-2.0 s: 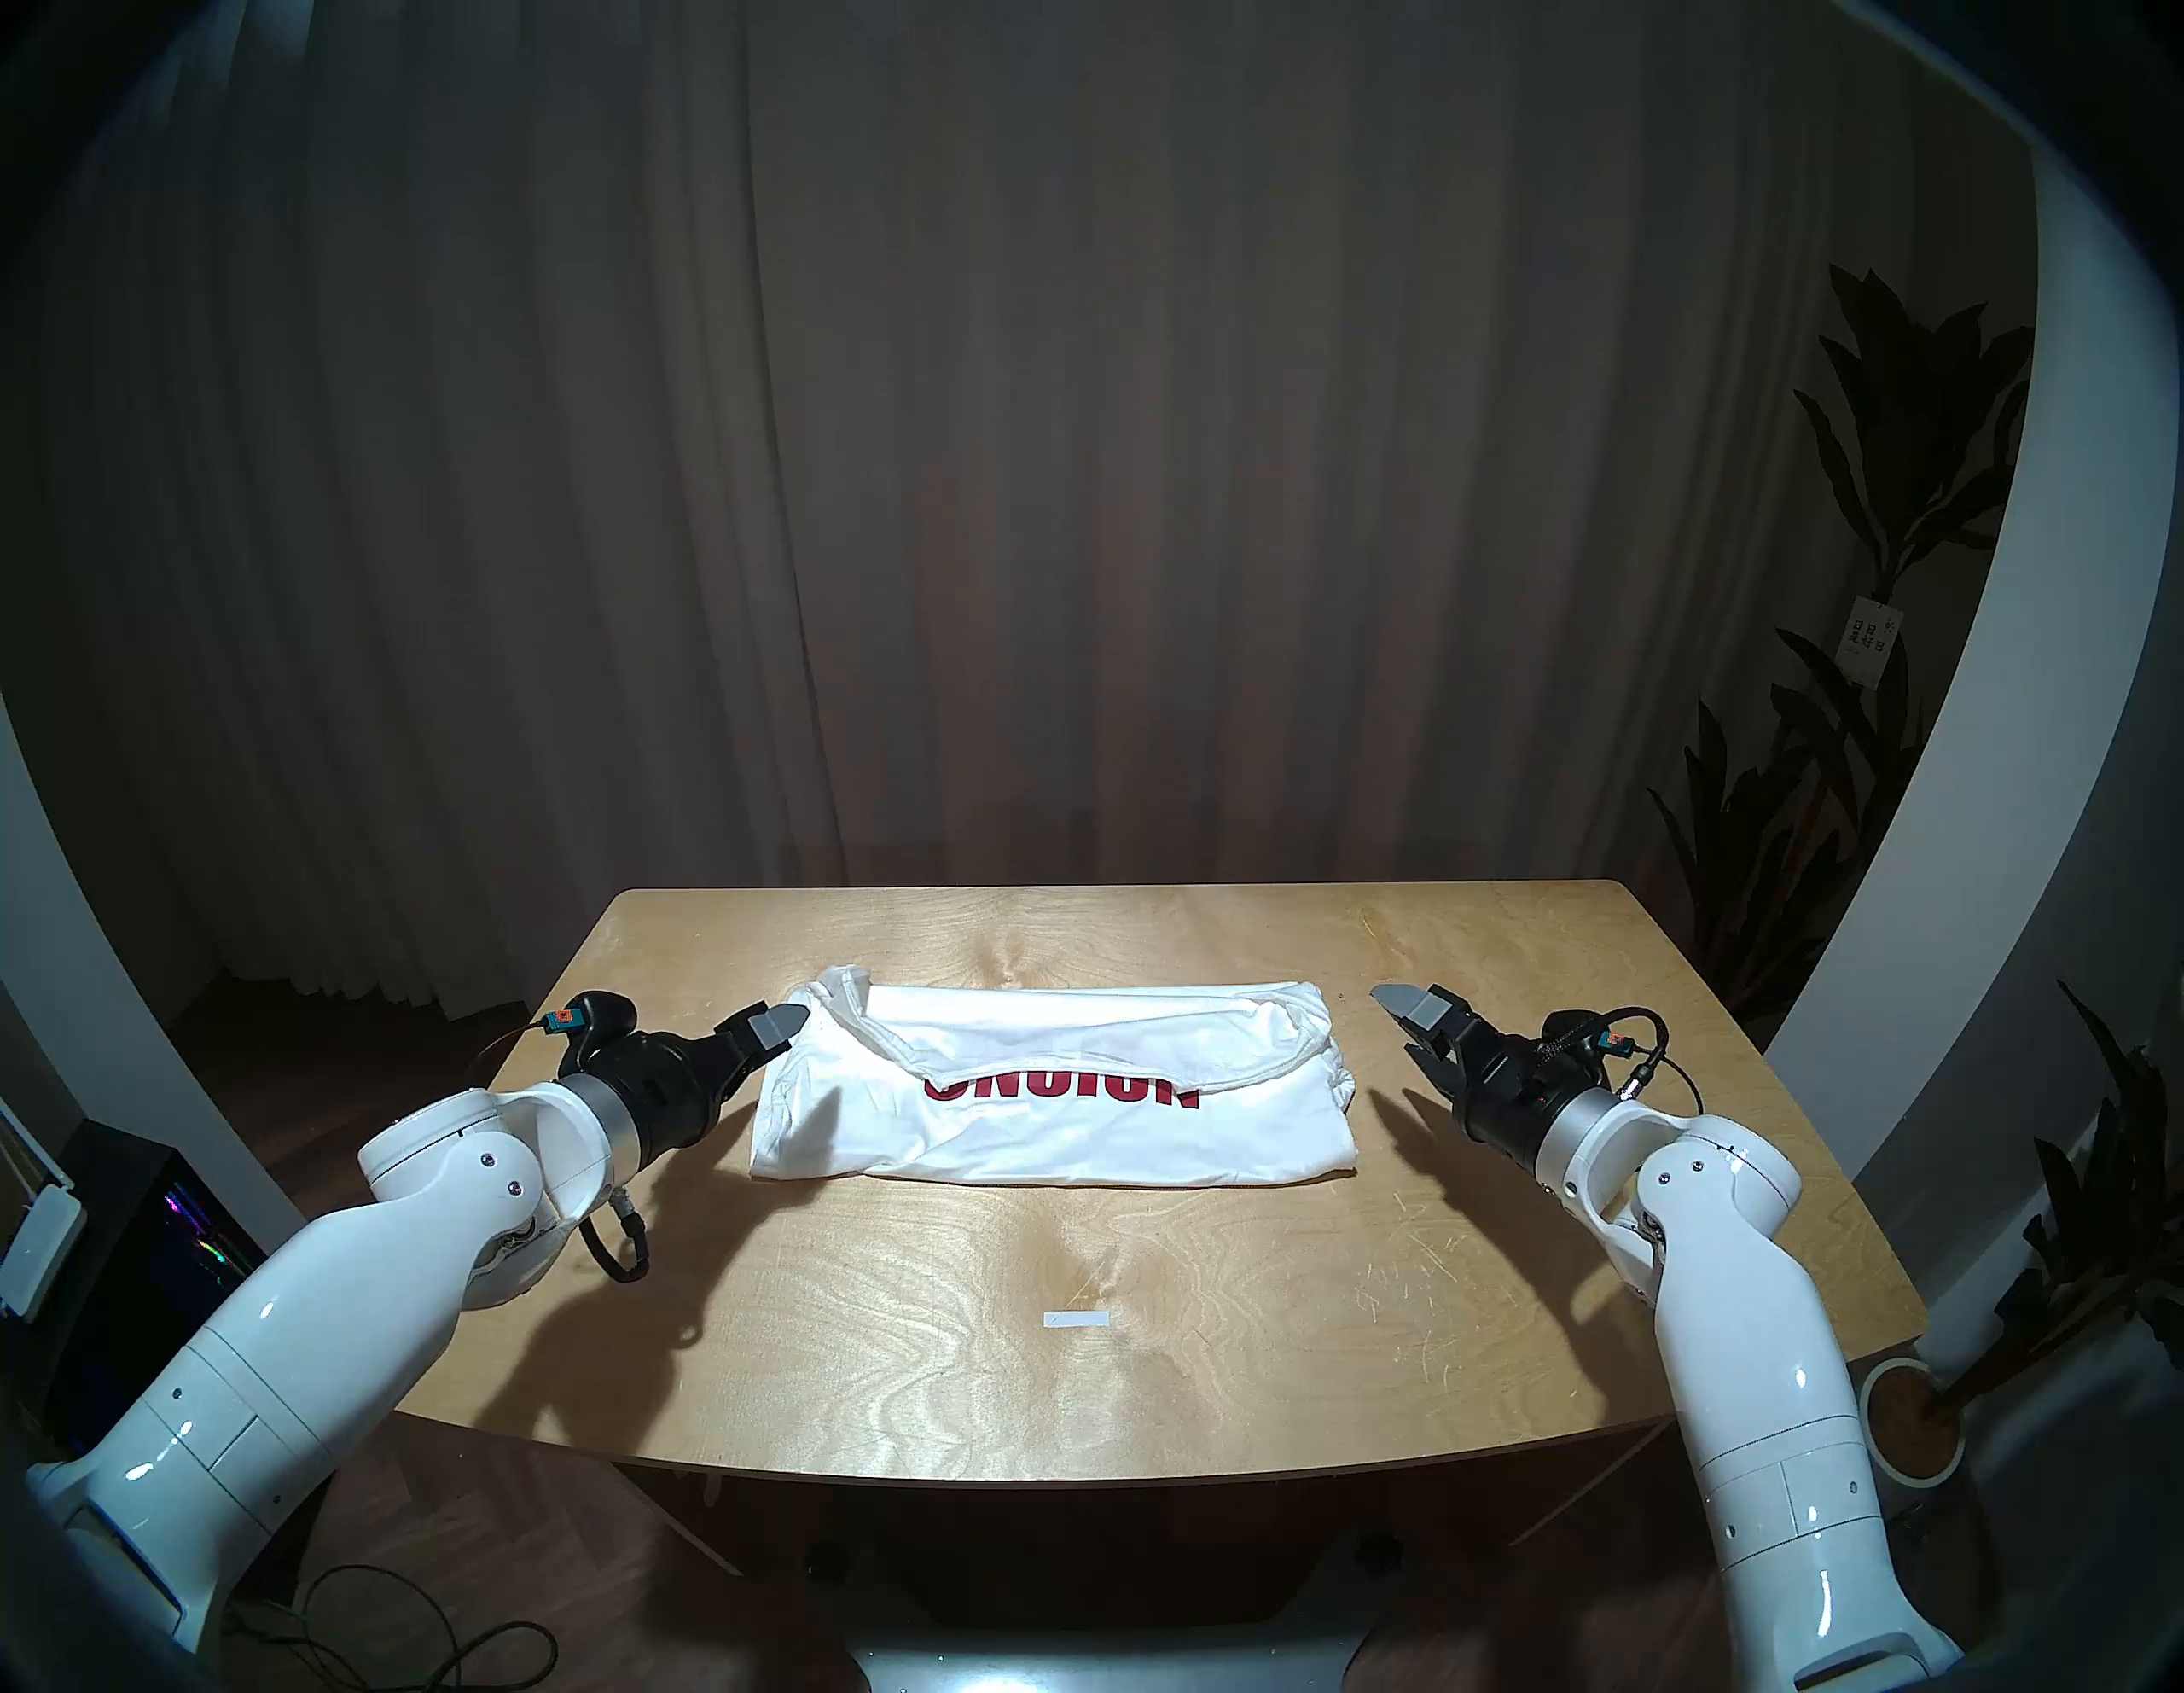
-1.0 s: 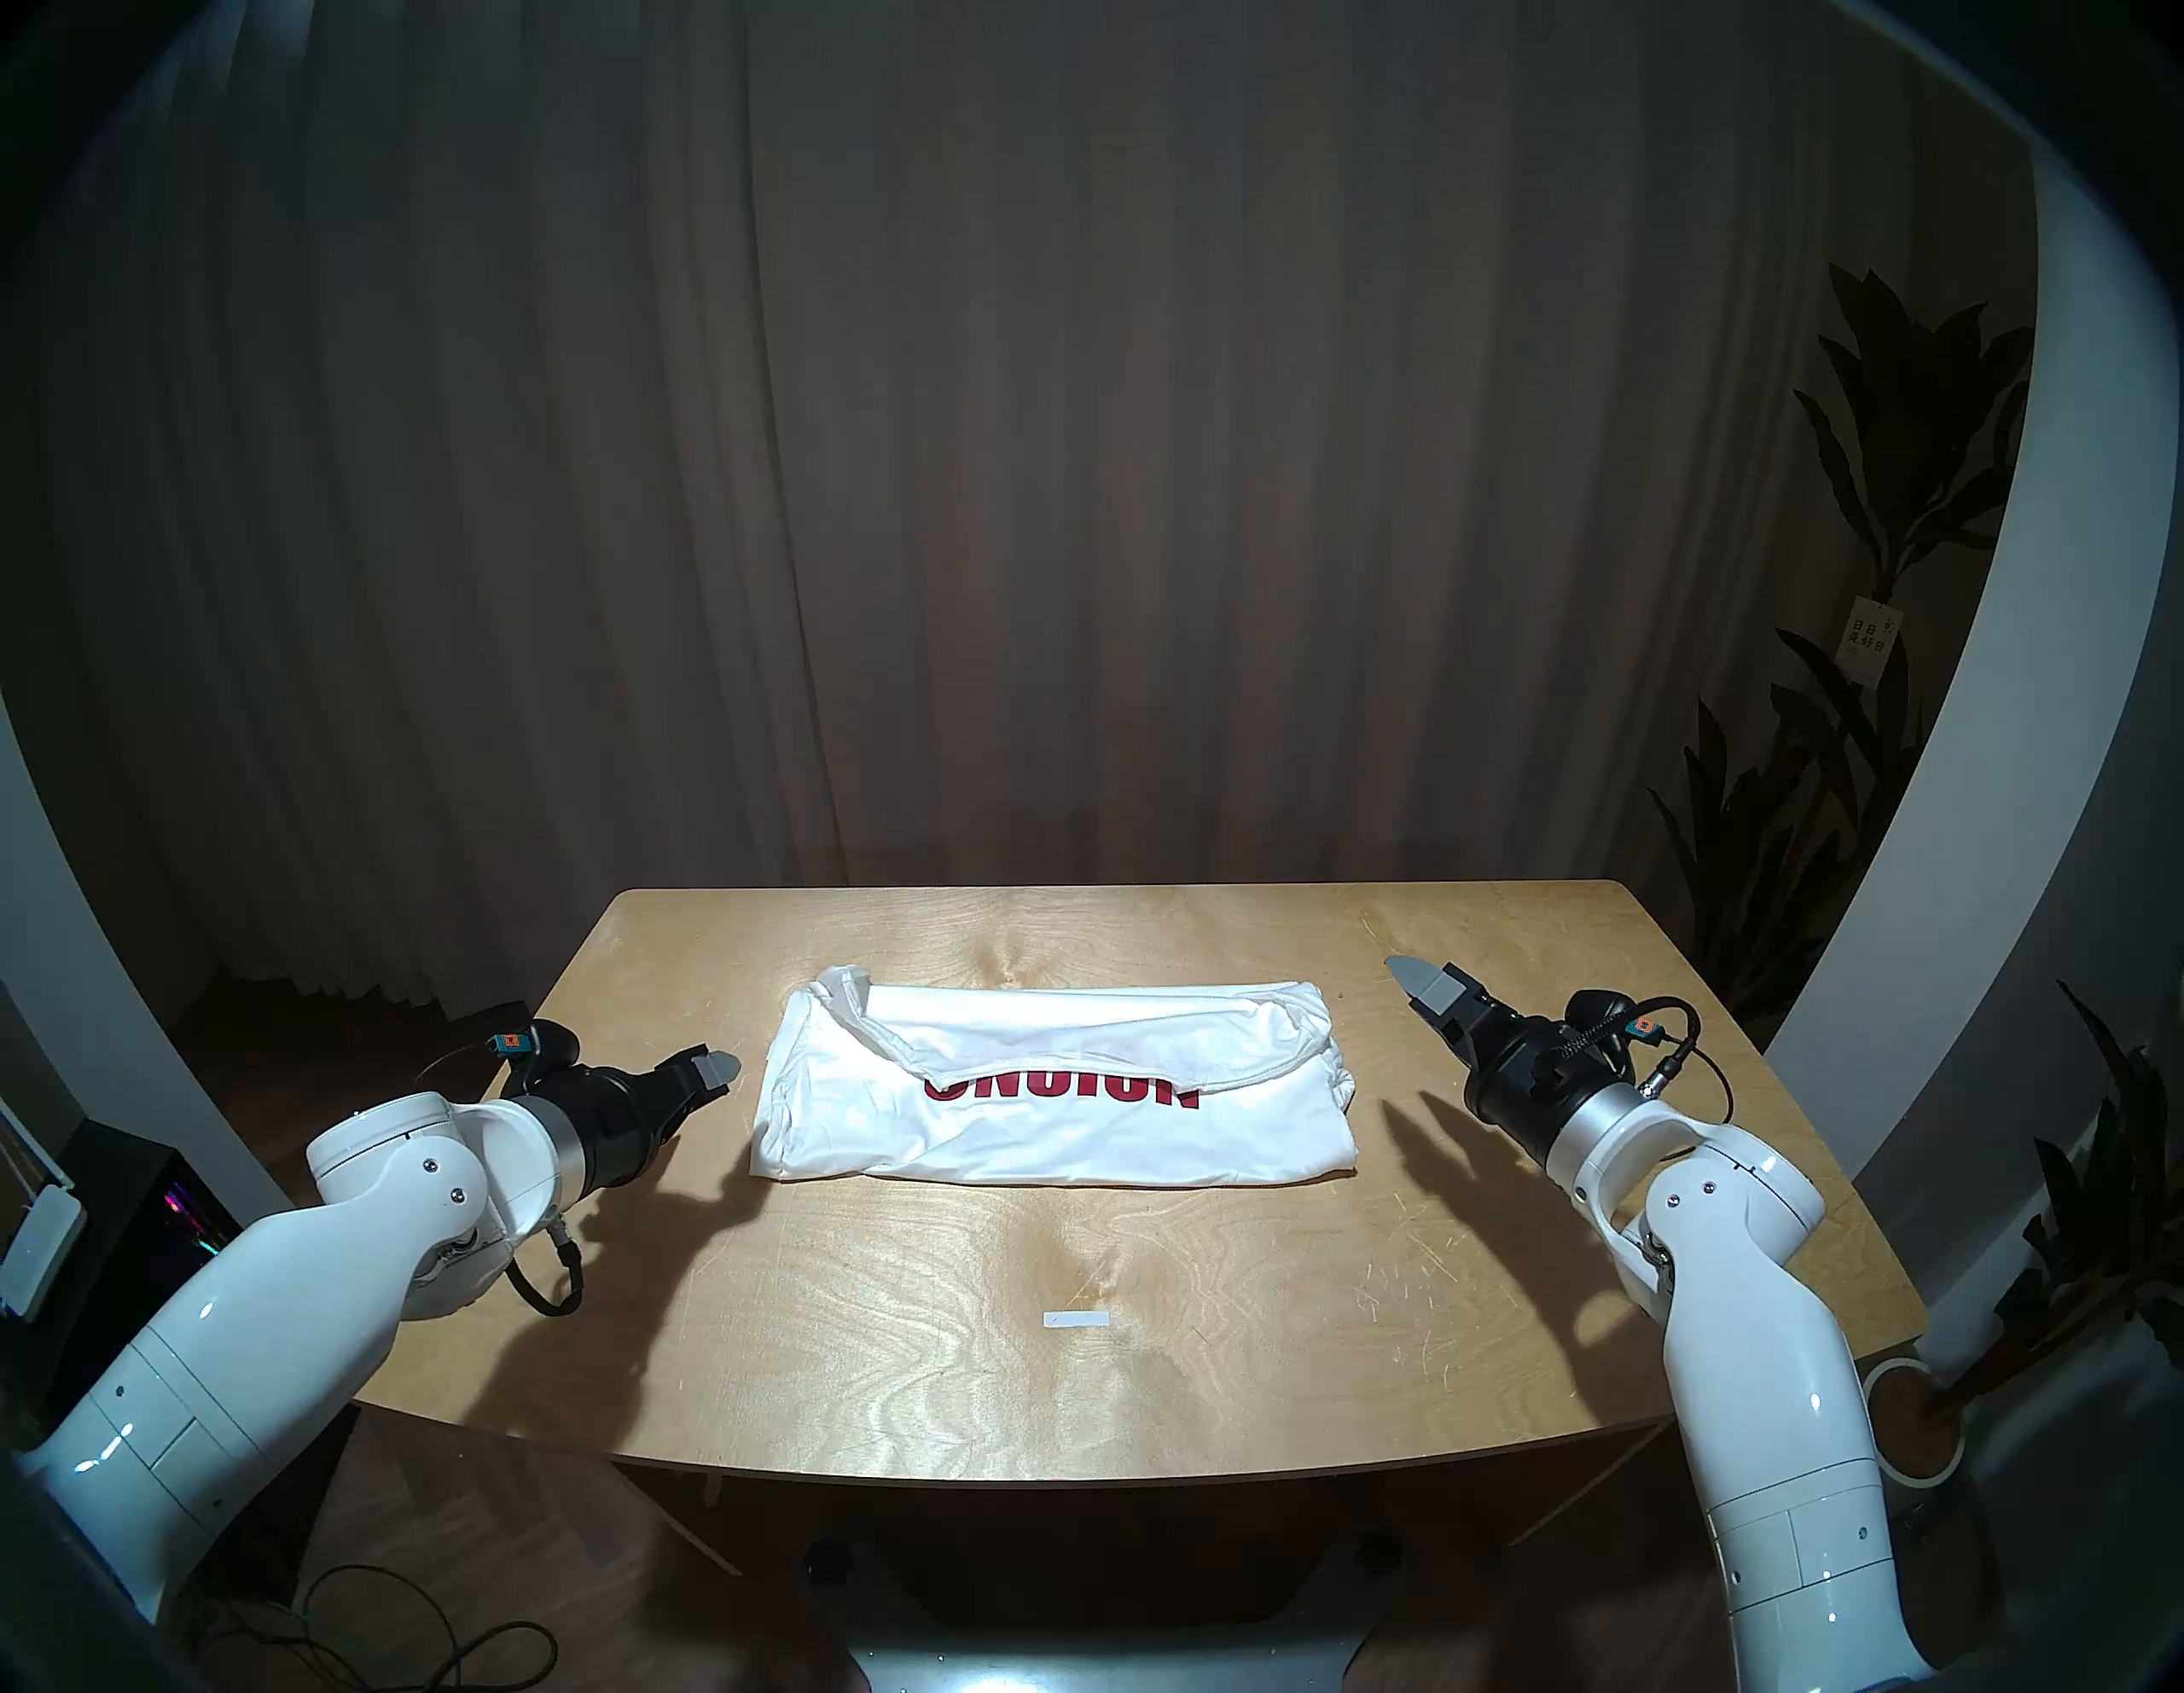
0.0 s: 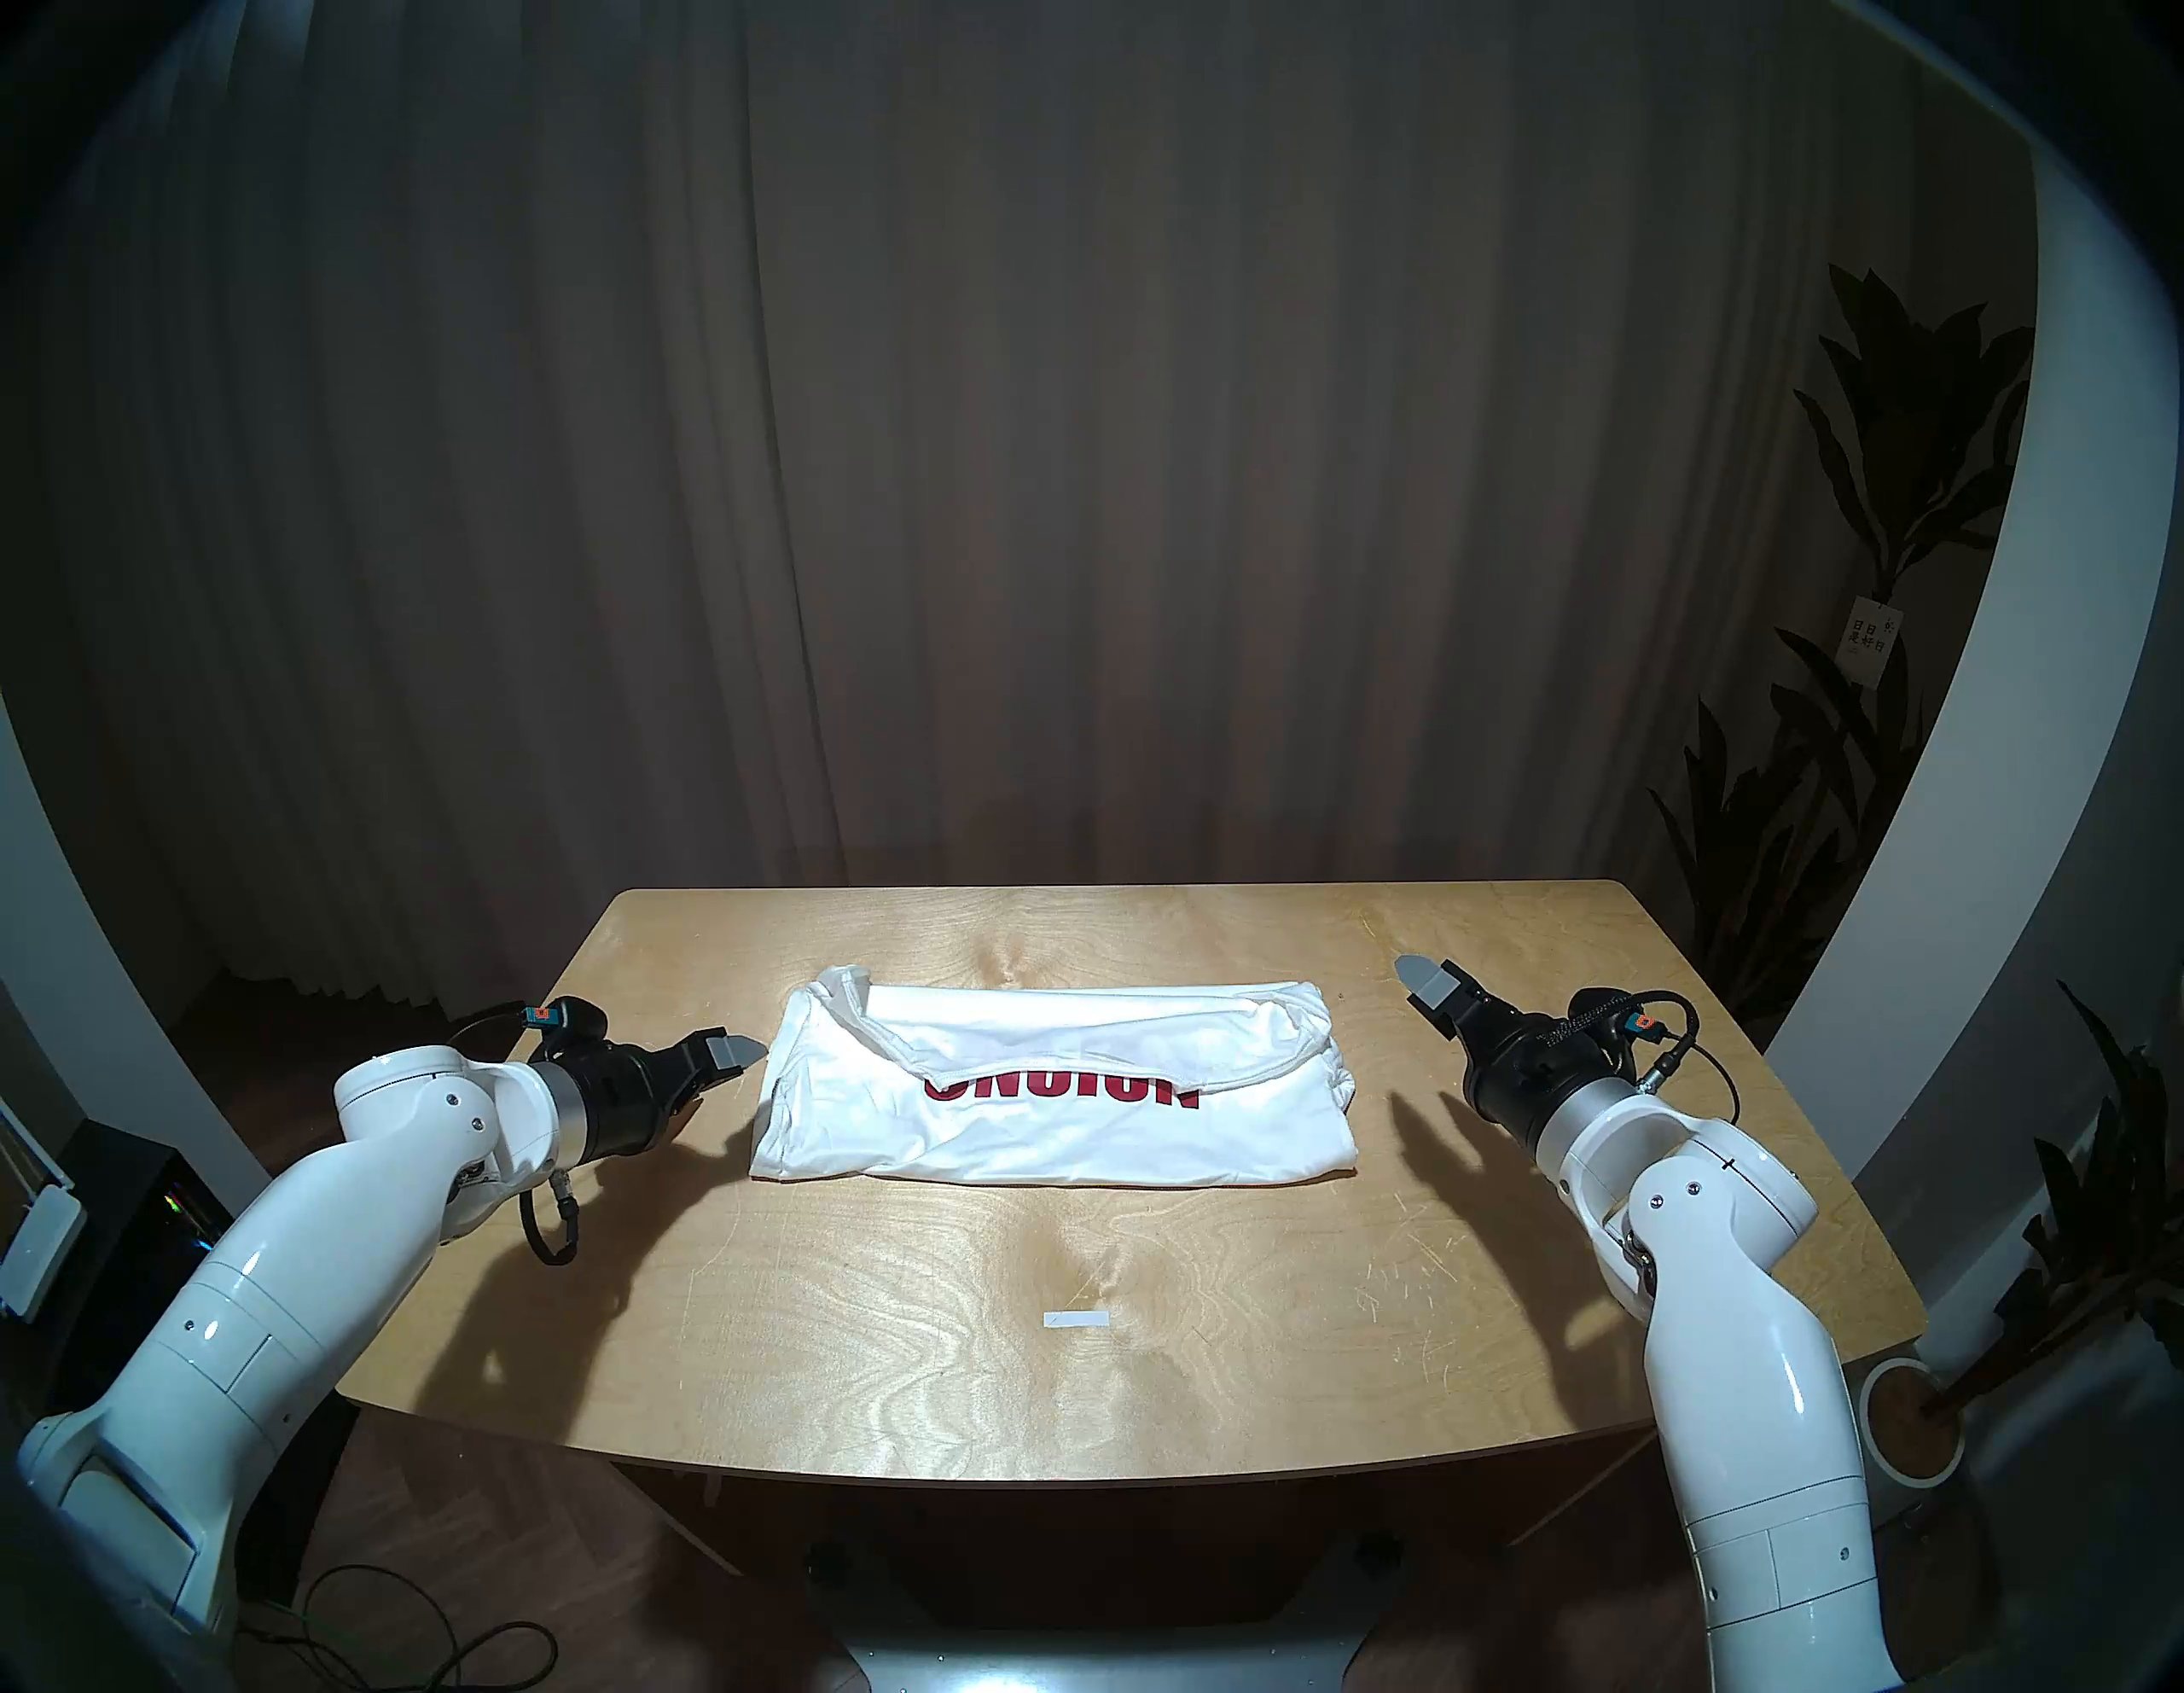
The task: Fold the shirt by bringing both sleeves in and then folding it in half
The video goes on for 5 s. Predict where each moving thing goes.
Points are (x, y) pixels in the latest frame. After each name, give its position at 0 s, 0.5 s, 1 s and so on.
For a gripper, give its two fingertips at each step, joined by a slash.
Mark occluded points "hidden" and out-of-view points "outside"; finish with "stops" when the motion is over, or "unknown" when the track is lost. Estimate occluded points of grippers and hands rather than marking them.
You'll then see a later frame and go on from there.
white shirt with red lettering: (1051, 1085) (1051, 1085) (1051, 1085) (1051, 1085) (1053, 1082) (1057, 1077) (1074, 1070) (1104, 1066) (1145, 1070) (1186, 1074) (1215, 1077)
robot's left gripper: (703, 1094)/(764, 1057) (736, 1077)/(795, 1042) (770, 1058)/(832, 1033) (811, 1057)/(860, 1040) (843, 1076)/(856, 1071) (870, 1059)/(875, 1057) (914, 1013)/(919, 1011) (985, 1003)/(990, 1001) (1096, 1029)/(1102, 1028) (1167, 1012)/(1174, 1011) (1214, 1039)/(1222, 1040)
robot's right gripper: (1444, 1013)/(1398, 961) (1455, 1019)/(1411, 965) (1471, 1024)/(1430, 967) (1488, 1033)/(1447, 974) (1489, 1032)/(1448, 972) (1490, 1033)/(1448, 973) (1506, 1043)/(1469, 982) (1526, 1048)/(1491, 986) (1561, 1072)/(1530, 1009) (1603, 1090)/(1575, 1026) (1642, 1104)/(1618, 1039)

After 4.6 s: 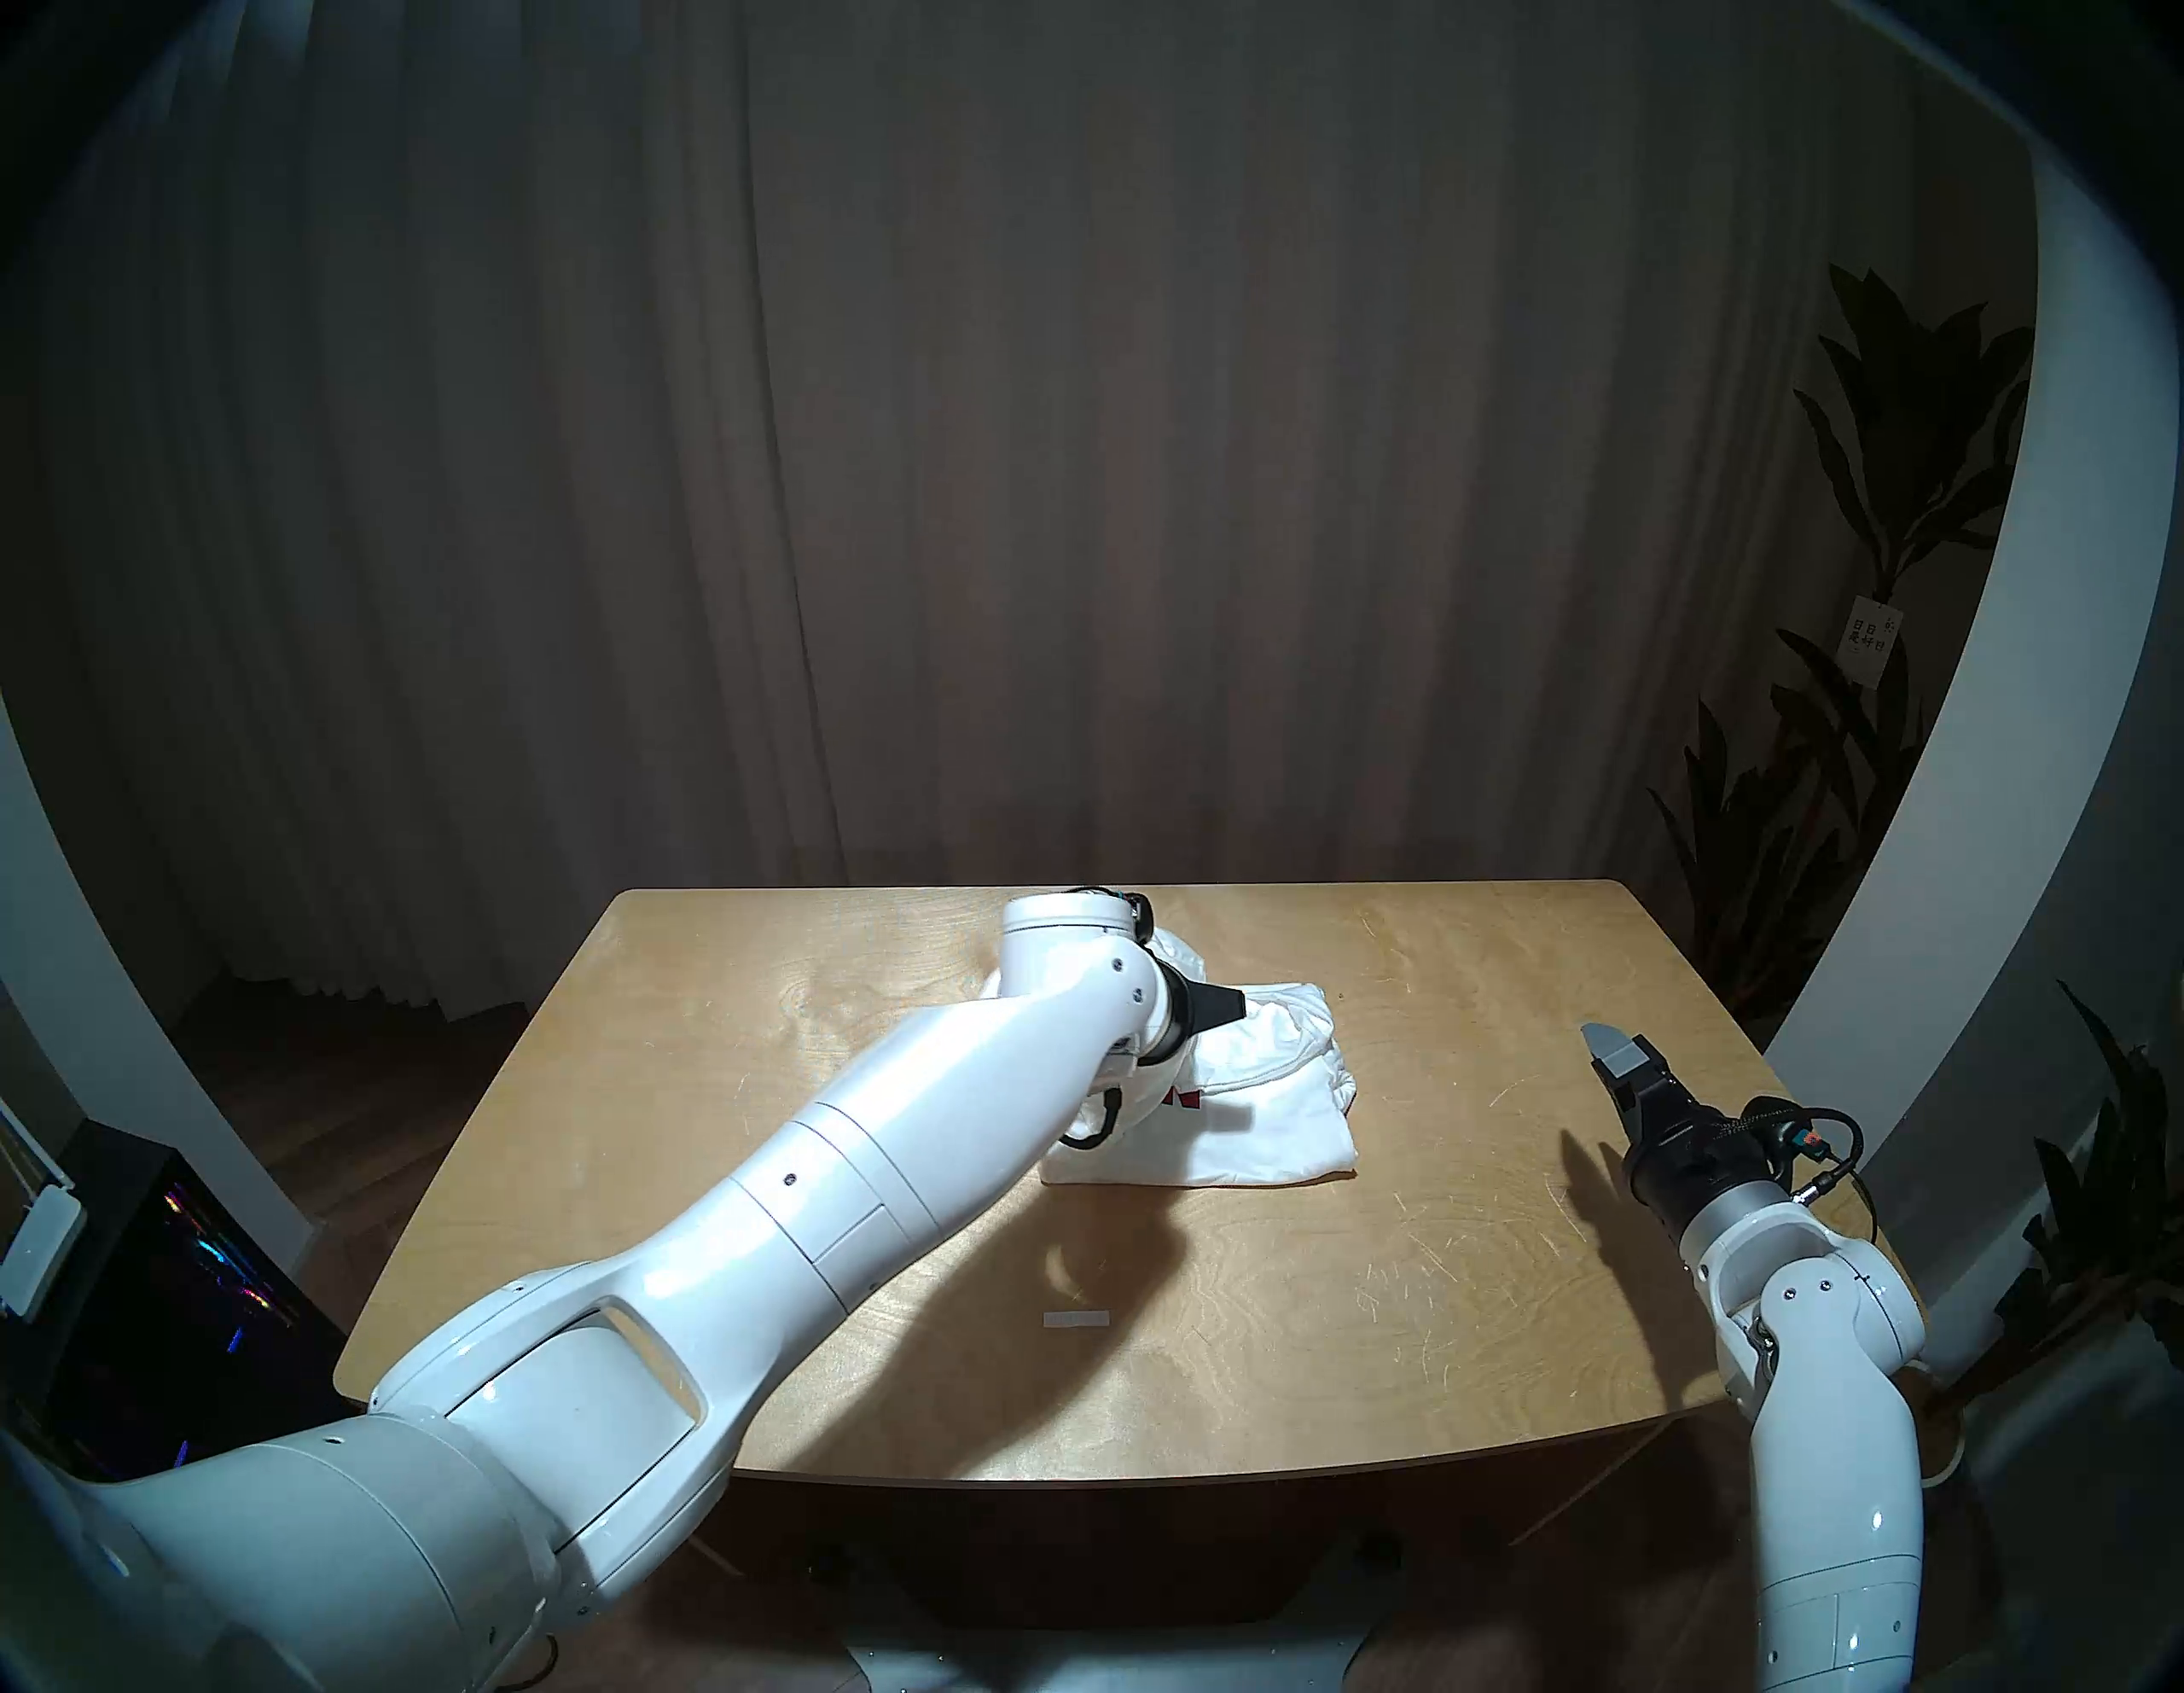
white shirt with red lettering: (1194, 1075) (1220, 1078) (1246, 1081) (1263, 1086) stops
robot's left gripper: (1175, 1021)/(1182, 1021) (1228, 1037)/(1238, 1037) (1296, 1029)/(1327, 1032) (1371, 1051)/(1404, 1051) (1367, 1001)/(1466, 992) (1293, 886)/(1391, 883) (1067, 889)/(1153, 886) (855, 912)/(937, 907) (718, 903)/(801, 892) (676, 864)/(761, 845) (664, 833)/(749, 810)
robot's right gripper: (1611, 1092)/(1583, 1027) (1648, 1107)/(1625, 1041) (1677, 1114)/(1659, 1049) (1693, 1105)/(1679, 1042) (1681, 1088)/(1664, 1030) (1655, 1036)/(1626, 986) (1567, 983)/(1529, 941) (1479, 963)/(1431, 931) (1445, 951)/(1388, 926) (1438, 948)/(1372, 928) (1439, 944)/(1366, 930)

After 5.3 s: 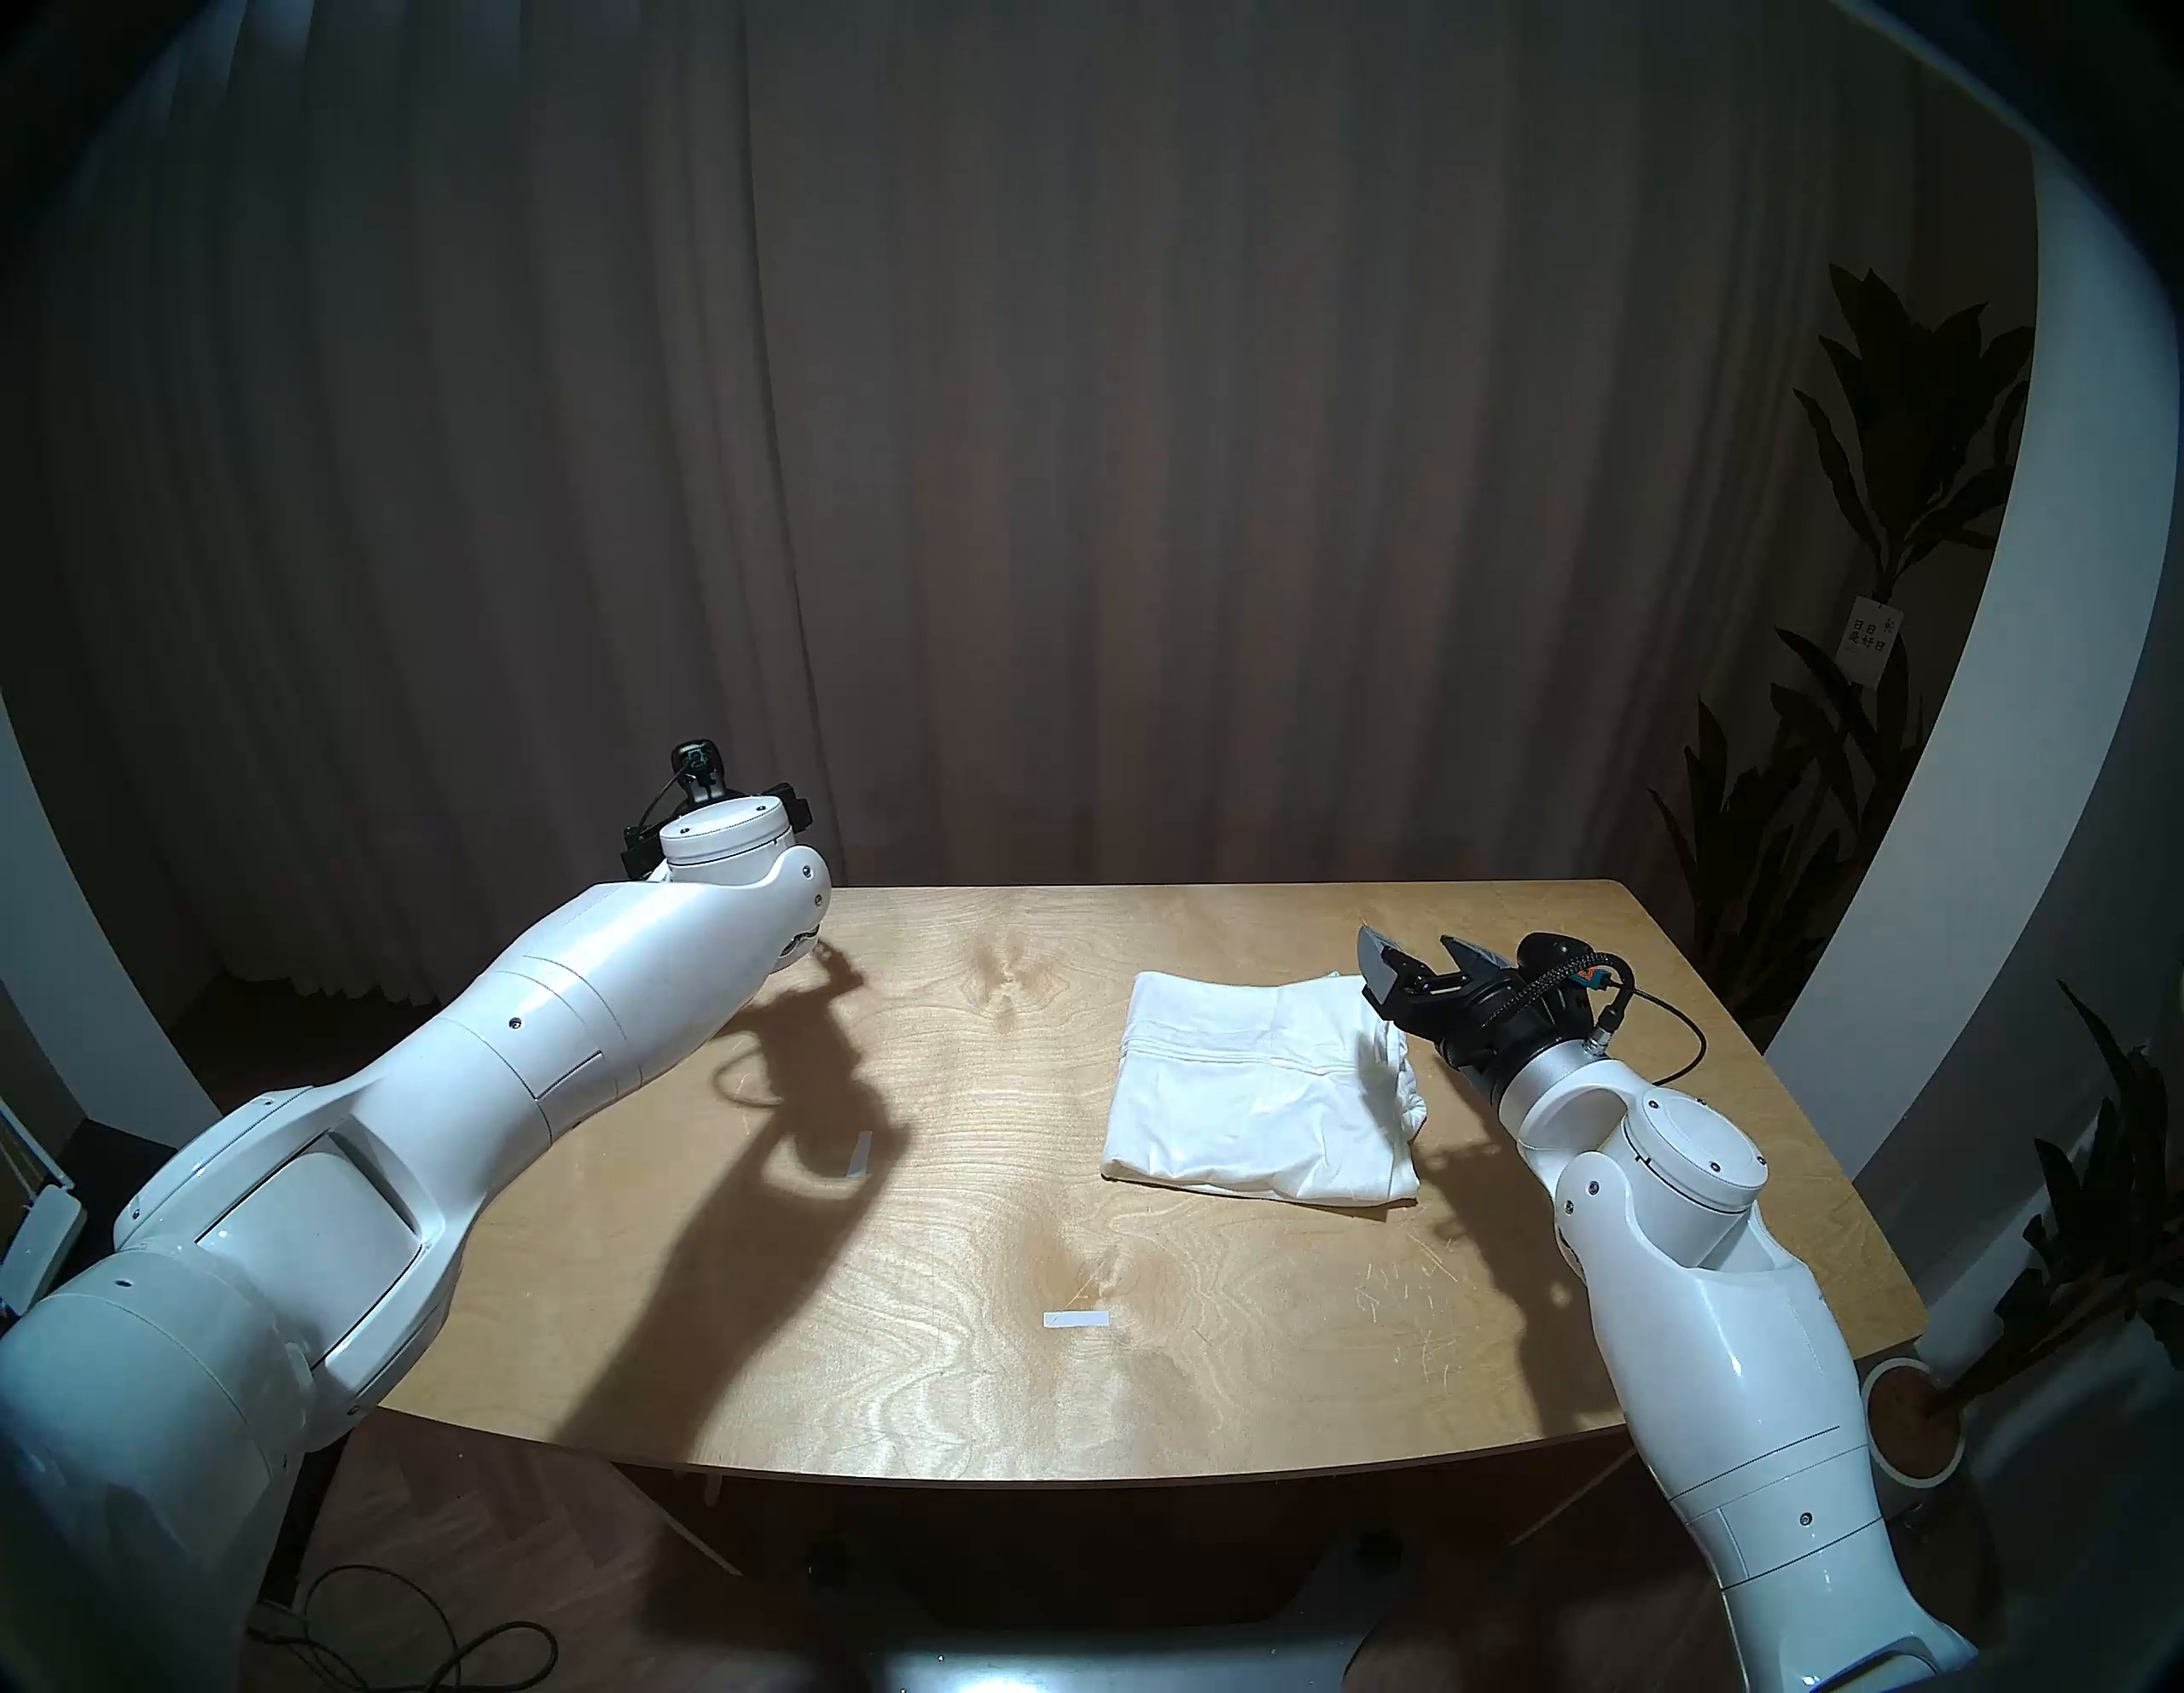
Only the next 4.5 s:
robot's left gripper: (666, 825)/(751, 801) (694, 825)/(779, 799) (725, 837)/(807, 811) (751, 828)/(834, 806) (798, 794)/(886, 795) (749, 793)/(840, 821) (690, 775)/(778, 793) (675, 819)/(759, 847) (674, 818)/(757, 839) (634, 847)/(717, 855)
robot's right gripper: (1439, 937)/(1362, 927) (1441, 927)/(1360, 923) (1441, 915)/(1355, 919) (1447, 906)/(1357, 916) (1451, 899)/(1360, 914) (1459, 878)/(1368, 898) (1464, 902)/(1376, 920) (1447, 896)/(1361, 912) (1427, 892)/(1344, 913) (1469, 872)/(1387, 880)

